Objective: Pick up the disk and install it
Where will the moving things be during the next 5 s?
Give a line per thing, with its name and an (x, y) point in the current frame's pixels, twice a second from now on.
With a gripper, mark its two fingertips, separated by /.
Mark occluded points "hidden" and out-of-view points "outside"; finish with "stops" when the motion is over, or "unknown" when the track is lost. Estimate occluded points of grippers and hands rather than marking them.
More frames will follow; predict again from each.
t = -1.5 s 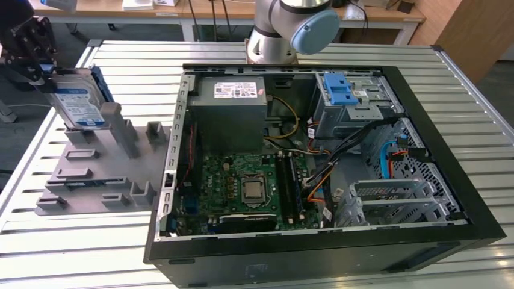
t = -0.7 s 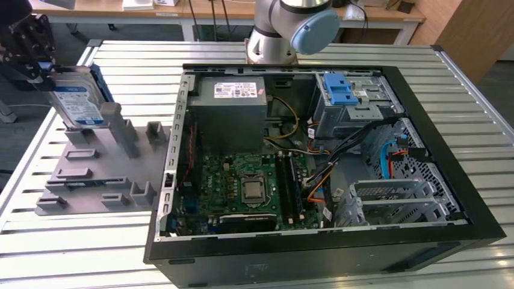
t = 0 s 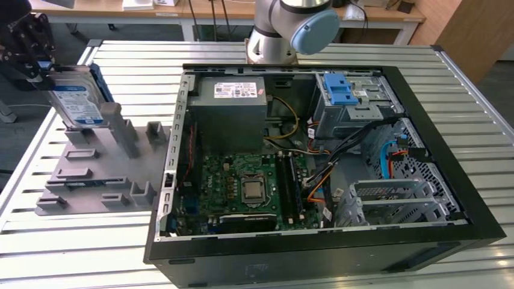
hard disk in blue caddy: (80, 97) (80, 97) (79, 96) (79, 95) (79, 94) (78, 93) (77, 92) (76, 90) stops
gripper: (55, 81)/(49, 91) (55, 80)/(48, 90) (54, 79)/(48, 89) (53, 78)/(47, 88) (53, 78)/(46, 88) (52, 77)/(46, 87) (51, 75)/(44, 85) (50, 73)/(43, 83) stops

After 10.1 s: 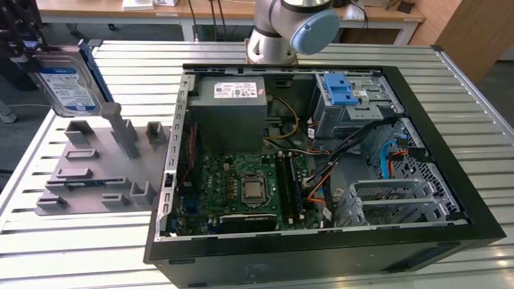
gripper: (43, 63)/(36, 73) (43, 63)/(35, 72) (42, 62)/(35, 72) (42, 61)/(35, 71) (42, 61)/(34, 70) (41, 60)/(34, 70) (41, 59)/(33, 69) (40, 58)/(32, 68) (39, 57)/(31, 67) stops

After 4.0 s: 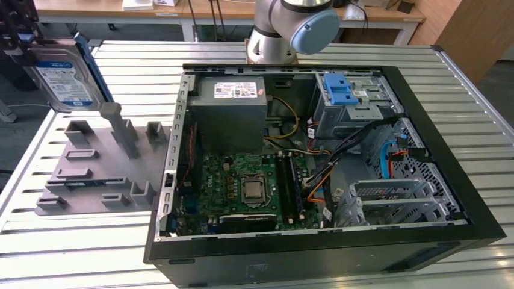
gripper: (39, 57)/(31, 67) (38, 56)/(31, 65) (38, 55)/(30, 64) (37, 54)/(29, 64) (37, 53)/(29, 63) (36, 53)/(28, 62) (36, 52)/(28, 62) (35, 51)/(27, 61) stops

